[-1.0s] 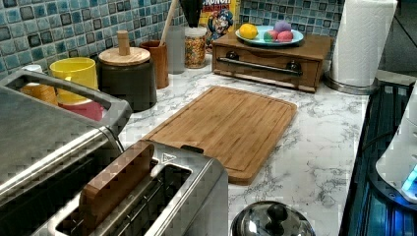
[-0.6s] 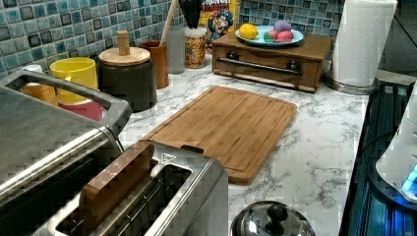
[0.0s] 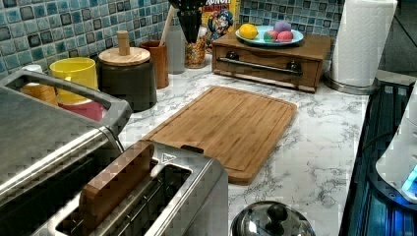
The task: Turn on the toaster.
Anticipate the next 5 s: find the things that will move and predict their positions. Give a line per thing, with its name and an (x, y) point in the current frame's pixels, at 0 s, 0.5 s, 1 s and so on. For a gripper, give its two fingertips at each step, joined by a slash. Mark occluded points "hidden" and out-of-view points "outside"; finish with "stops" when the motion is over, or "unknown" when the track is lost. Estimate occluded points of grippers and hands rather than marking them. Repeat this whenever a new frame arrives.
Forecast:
brown wooden toast slice: (117, 187) (117, 187) (117, 187) (117, 187) (117, 187) (117, 187) (118, 189) (119, 195) (120, 201) (121, 207) (121, 210)
black robot gripper: (192, 43)/(190, 41) (187, 57)/(185, 55) (182, 76)/(180, 73) (205, 107)/(203, 104) (201, 118)/(200, 115) (199, 134)/(197, 132) (199, 151)/(198, 148) (197, 165)/(196, 163) (195, 171)/(195, 169) (194, 176)/(193, 173) (192, 178)/(192, 175)

